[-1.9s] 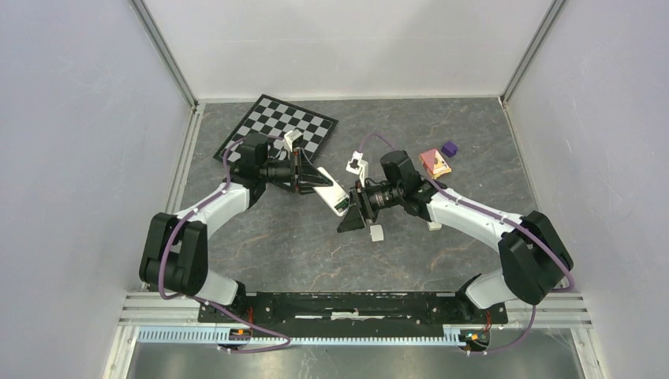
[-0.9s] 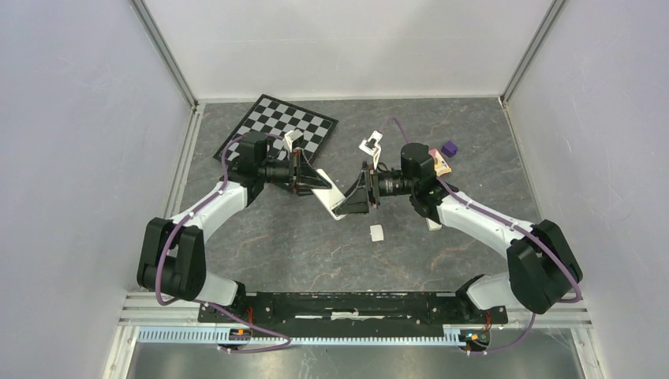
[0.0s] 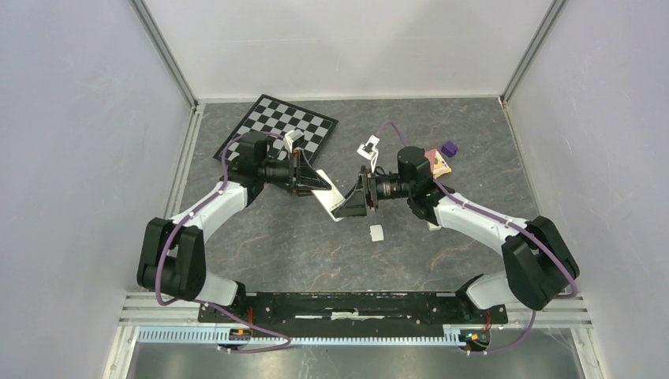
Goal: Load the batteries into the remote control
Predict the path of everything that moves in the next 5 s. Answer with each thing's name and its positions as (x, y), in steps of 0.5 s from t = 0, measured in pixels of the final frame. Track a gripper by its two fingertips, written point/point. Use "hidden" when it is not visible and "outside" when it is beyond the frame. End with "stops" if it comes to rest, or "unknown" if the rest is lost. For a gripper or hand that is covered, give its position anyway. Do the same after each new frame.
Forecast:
white remote control with battery compartment: (329, 195) (329, 196) (327, 195) (312, 204) (302, 208) (301, 210) (306, 220) (310, 224) (308, 228) stops
robot's left gripper: (330, 190)/(331, 188) (330, 190)/(331, 188) (327, 189)/(328, 187) (310, 201)/(312, 200) (299, 204)/(301, 202) (298, 204)/(300, 202) (310, 216)/(311, 214) (305, 220)/(309, 214) (283, 235)/(296, 216) (282, 229)/(301, 214) (303, 216)/(320, 207)
robot's right gripper: (336, 213)/(339, 206) (336, 214)/(337, 211) (345, 205)/(353, 197) (369, 211)/(383, 195) (380, 237)/(383, 214) (380, 245)/(379, 222) (376, 245)/(375, 225) (376, 245)/(374, 225) (376, 244)/(374, 228) (375, 241)/(374, 228) (376, 241)/(376, 217)

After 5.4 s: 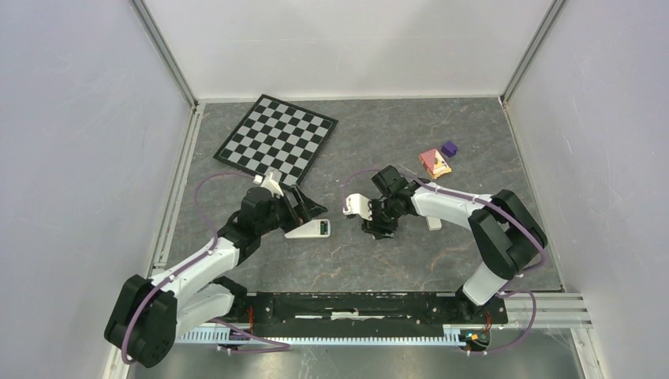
small white battery cover: (376, 232) (377, 229) (371, 224) (361, 219) (360, 218) (361, 216) (358, 204) (354, 189) (351, 174) (348, 161) (347, 158)
robot's left gripper: (309, 218)/(325, 209) (323, 215)/(334, 209) (341, 219)/(350, 212) (355, 217)/(362, 211) (360, 215)/(362, 213) (361, 215)/(361, 215) (353, 196)/(353, 196) (345, 168)/(345, 168) (342, 164)/(342, 164) (341, 159)/(341, 159) (340, 158)/(340, 158)
robot's right gripper: (377, 236)/(376, 223) (380, 234)/(380, 221) (371, 228)/(372, 215) (361, 222)/(362, 209) (359, 222)/(360, 209) (359, 227)/(363, 202) (365, 195)/(382, 186) (368, 163)/(371, 171) (356, 155)/(357, 164) (358, 152)/(361, 160) (354, 153)/(353, 157)

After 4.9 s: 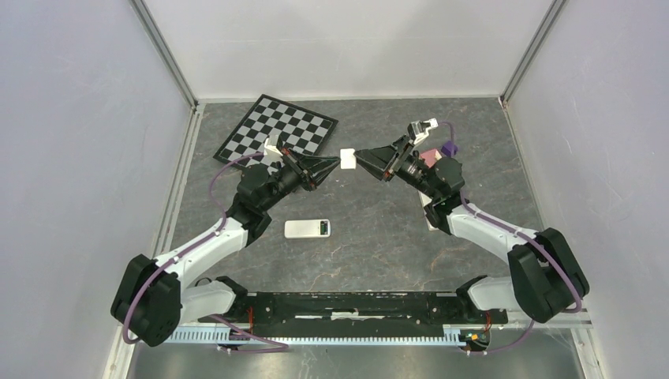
small white battery cover: (347, 158) (349, 160) (339, 187) (328, 219) (326, 225) stops
robot's left gripper: (340, 158)/(340, 158) (341, 158)/(341, 158) (311, 179)/(318, 164) (282, 228)/(293, 215) (282, 239)/(290, 229) (283, 239)/(291, 229) (283, 239)/(291, 229) (283, 239)/(290, 230) (283, 239)/(290, 230) (283, 238)/(290, 229) (279, 236)/(289, 224)
robot's right gripper: (354, 153)/(353, 157) (352, 158)/(352, 158) (349, 173)/(349, 173) (328, 222)/(328, 222) (327, 222)/(327, 222) (324, 223)/(324, 223) (323, 223)/(323, 223) (324, 225)/(324, 225) (324, 225)/(324, 225) (322, 223)/(327, 226) (323, 221)/(330, 223)

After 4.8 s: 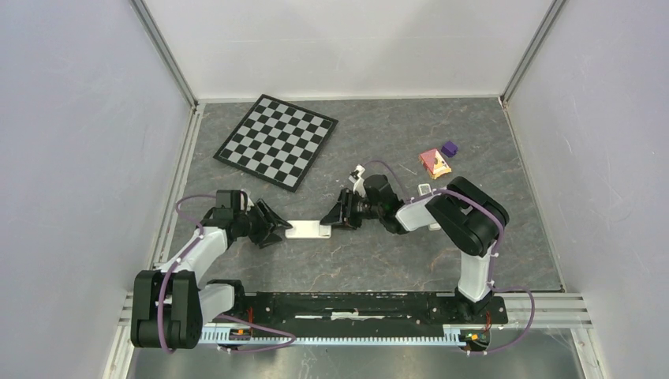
white remote control with battery compartment: (308, 229) (315, 232) (315, 232) (315, 232) (315, 232) (315, 232) (317, 232) (317, 222) (315, 202) stops
small white battery cover: (325, 228) (329, 227) (330, 226) (330, 225) (330, 226) (330, 225) (330, 224) (329, 215) (329, 203) stops
robot's left gripper: (281, 237)/(290, 226) (278, 237)/(289, 225) (278, 237)/(289, 225) (281, 237)/(292, 225) (286, 244)/(294, 233) (295, 242)/(298, 237) (301, 245)/(303, 240) (299, 229)/(303, 223) (284, 200)/(296, 188) (251, 174)/(275, 163) (198, 185)/(229, 175)
robot's right gripper: (322, 221)/(329, 224) (325, 220)/(333, 221) (330, 218)/(337, 220) (335, 221)/(342, 222) (335, 224)/(338, 224) (334, 224)/(336, 224) (332, 220)/(333, 220) (331, 207)/(335, 207) (337, 185)/(346, 184) (388, 162)/(417, 159) (506, 158)/(547, 173)

